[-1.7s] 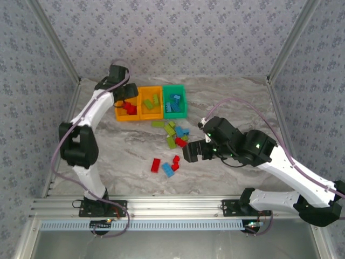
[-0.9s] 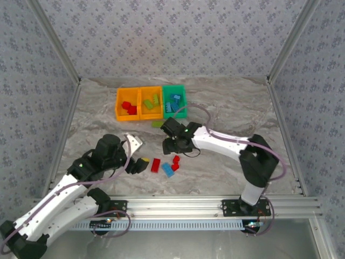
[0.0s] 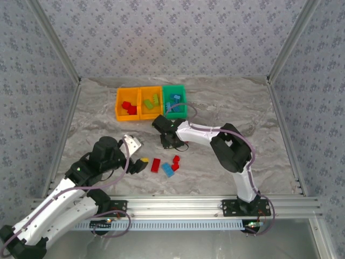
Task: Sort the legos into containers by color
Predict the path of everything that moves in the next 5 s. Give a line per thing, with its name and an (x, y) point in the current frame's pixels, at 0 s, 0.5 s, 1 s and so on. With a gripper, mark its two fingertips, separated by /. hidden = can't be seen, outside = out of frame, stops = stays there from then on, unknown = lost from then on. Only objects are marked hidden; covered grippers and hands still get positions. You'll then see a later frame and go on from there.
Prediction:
long red lego brick: (156, 165) (156, 165) (156, 165) (156, 165) (156, 165) hidden (151, 139) hidden (133, 101) stops
robot's left gripper: (137, 145)/(147, 159) (132, 142)/(146, 157) (108, 135)/(129, 140) (117, 141)/(136, 142) (140, 165)/(156, 166) (150, 168)/(158, 170) (148, 145)/(153, 145) (130, 101)/(135, 100) (125, 93)/(133, 91) (147, 133)/(155, 139) (139, 149)/(153, 162)
robot's right gripper: (168, 144)/(174, 144) (155, 112)/(160, 111) (149, 101)/(159, 99) (155, 95)/(171, 90) (196, 158)/(214, 153) (194, 155)/(214, 152) (193, 154)/(213, 151) (199, 152)/(220, 150) (201, 152)/(222, 150) (182, 144)/(202, 143) (163, 135)/(181, 131)

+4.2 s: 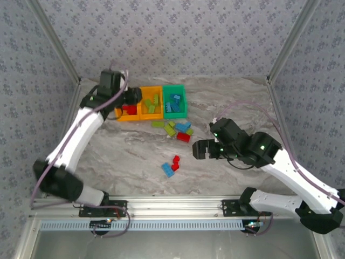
long green lego brick: (169, 130) (169, 130) (169, 130) (169, 130) hidden hidden (156, 108) (156, 108) (156, 108) hidden hidden
robot's left gripper: (130, 95)/(139, 94) (145, 148)/(154, 156) (138, 147)/(153, 161) (135, 146)/(149, 162) (136, 147)/(149, 164) (135, 146)/(148, 164) (133, 145)/(147, 161) (132, 140)/(150, 146) (142, 130)/(160, 131) (148, 125)/(163, 125) (151, 126)/(162, 126)
robot's right gripper: (196, 149)/(217, 148) (173, 142)/(193, 139) (162, 132)/(176, 128) (166, 133)/(177, 130) (167, 134)/(172, 133) (154, 105)/(159, 103) (151, 102)/(160, 100) (157, 101)/(172, 97) (201, 160)/(220, 156) (202, 155)/(222, 153) (200, 155)/(221, 153)

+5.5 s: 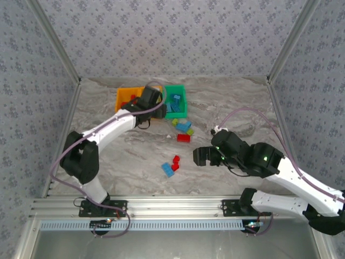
small red lego brick: (176, 159) (176, 159) (176, 159) (176, 159) (176, 159) hidden hidden hidden hidden (130, 112) (130, 112)
robot's left gripper: (151, 109)/(162, 110) (144, 95)/(158, 96) (143, 119)/(157, 124) (143, 151)/(153, 165) (143, 151)/(152, 166) (127, 138)/(142, 150) (102, 131)/(121, 134) (103, 132)/(122, 136) (109, 134)/(127, 138) (150, 148)/(161, 157) (170, 160)/(179, 168)
robot's right gripper: (197, 154)/(218, 152) (199, 154)/(220, 152) (184, 151)/(205, 149) (173, 156)/(190, 158) (175, 159)/(183, 160) (163, 135)/(168, 134) (130, 106)/(134, 105) (125, 92)/(138, 88) (151, 105)/(169, 98) (191, 155)/(211, 150) (202, 160)/(222, 157)

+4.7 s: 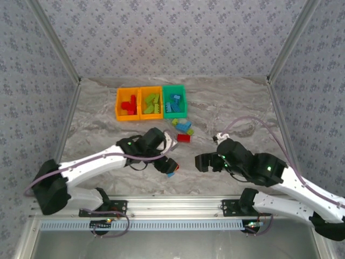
small red lego brick: (175, 167) hidden hidden hidden hidden (130, 101) (130, 101) (130, 101) (130, 101) (130, 101) hidden
robot's left gripper: (165, 157)/(174, 166) (171, 162)/(178, 168) (176, 164)/(179, 166) (149, 114)/(153, 115) (128, 93)/(134, 92) (131, 95)/(138, 95) (148, 153)/(156, 166) (142, 146)/(153, 163) (129, 139)/(145, 152) (97, 134)/(117, 134) (98, 134)/(118, 135)
robot's right gripper: (197, 159)/(217, 155) (201, 159)/(221, 156) (199, 159)/(219, 157) (196, 159)/(215, 156) (193, 159)/(212, 156) (187, 157)/(208, 155) (174, 135)/(193, 137) (176, 136)/(192, 138) (168, 132)/(180, 133) (130, 107)/(141, 105) (126, 96)/(136, 92)

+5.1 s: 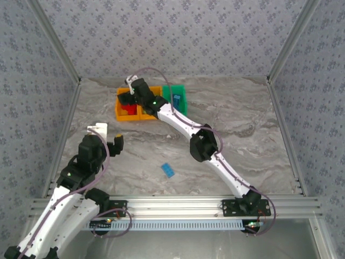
long blue lego brick: (168, 170) (168, 170) (167, 170) (167, 171) (167, 172) (162, 166) hidden hidden hidden hidden (175, 94)
robot's left gripper: (99, 134)/(118, 135) (102, 135)/(121, 136) (132, 150)/(150, 149) (153, 172)/(169, 166) (158, 173)/(169, 169) (159, 163)/(163, 162) (149, 99)/(153, 98) (169, 86)/(176, 85) (174, 99)/(182, 100) (165, 130)/(178, 126) (173, 131)/(187, 125)
robot's right gripper: (121, 95)/(135, 89) (124, 99)/(142, 91) (166, 137)/(186, 125) (201, 167)/(221, 161) (202, 167)/(223, 163) (193, 173)/(212, 167) (194, 165)/(213, 159) (196, 164)/(215, 158) (197, 161)/(217, 157) (197, 160)/(218, 158) (200, 161)/(220, 160)

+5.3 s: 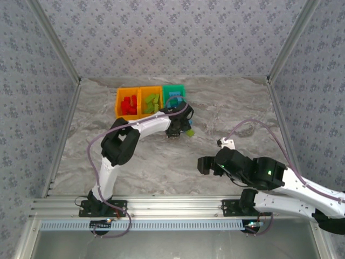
robot's left gripper: (173, 132)/(185, 127) (166, 139)/(175, 136) (161, 140)/(173, 136) (162, 141)/(167, 139) (167, 100)/(172, 98) (169, 93)/(179, 92) (154, 121)/(164, 125) (139, 152)/(149, 165) (142, 156)/(152, 176) (131, 145)/(146, 161) (122, 140)/(139, 153)
robot's right gripper: (201, 161)/(221, 160) (201, 161)/(221, 160) (200, 161)/(220, 161) (192, 163)/(212, 161) (188, 158)/(208, 156) (194, 158)/(214, 156) (187, 148)/(207, 146) (183, 133)/(196, 130) (186, 134)/(192, 132) (172, 124)/(178, 122) (147, 97)/(153, 95)

